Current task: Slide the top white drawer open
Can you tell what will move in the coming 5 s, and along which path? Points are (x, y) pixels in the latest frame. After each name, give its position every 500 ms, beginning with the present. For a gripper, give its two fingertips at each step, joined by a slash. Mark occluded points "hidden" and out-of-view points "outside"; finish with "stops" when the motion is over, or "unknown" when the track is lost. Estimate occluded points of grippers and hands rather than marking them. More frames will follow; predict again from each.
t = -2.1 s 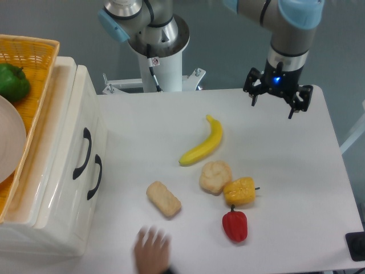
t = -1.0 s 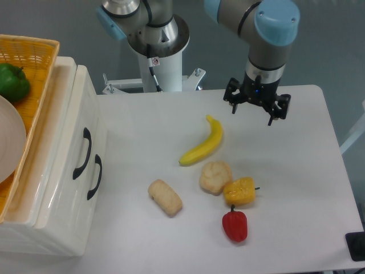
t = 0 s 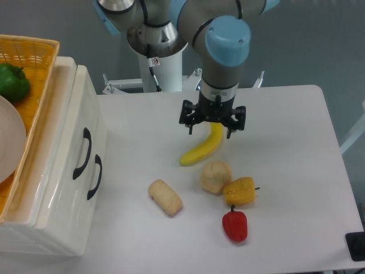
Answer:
gripper: (226, 135)/(192, 132) (203, 143)/(168, 141) (185, 142)/(151, 141) (173, 146)/(138, 145) (154, 152)/(119, 149) (147, 153)/(111, 150) (134, 155)/(97, 151) (129, 155)/(92, 152) (122, 158)/(86, 153) stops

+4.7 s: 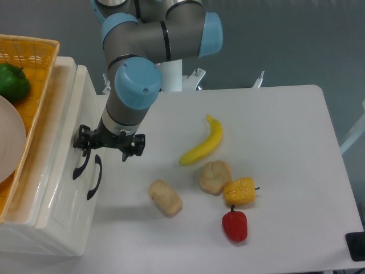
white drawer with black handle: (30, 152) (30, 152) (30, 152) (30, 152) (32, 152) (34, 152) (38, 152) (44, 152) (53, 152) (62, 152) (73, 152)
gripper: (122, 158)/(86, 154) (121, 158)/(85, 154) (121, 159)/(85, 154) (121, 160)/(86, 155) (124, 160)/(89, 155) (128, 161)/(92, 155) (131, 161)/(96, 155) (139, 163)/(104, 155) (146, 163)/(111, 156) (157, 163)/(122, 156) (171, 163)/(136, 157)

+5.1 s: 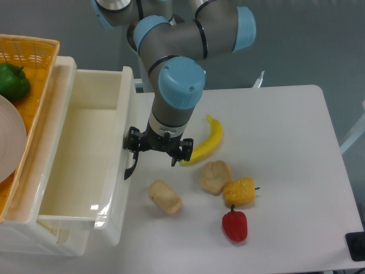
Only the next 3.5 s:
white drawer with black handle: (75, 152) (84, 152) (90, 152) (93, 152) stops
gripper: (171, 163)/(136, 156) (181, 162)/(146, 156) (187, 162)/(153, 156) (190, 162)/(156, 156) (193, 162)/(159, 156) (196, 161)/(162, 156) (192, 162)/(158, 157) (189, 164)/(156, 158)

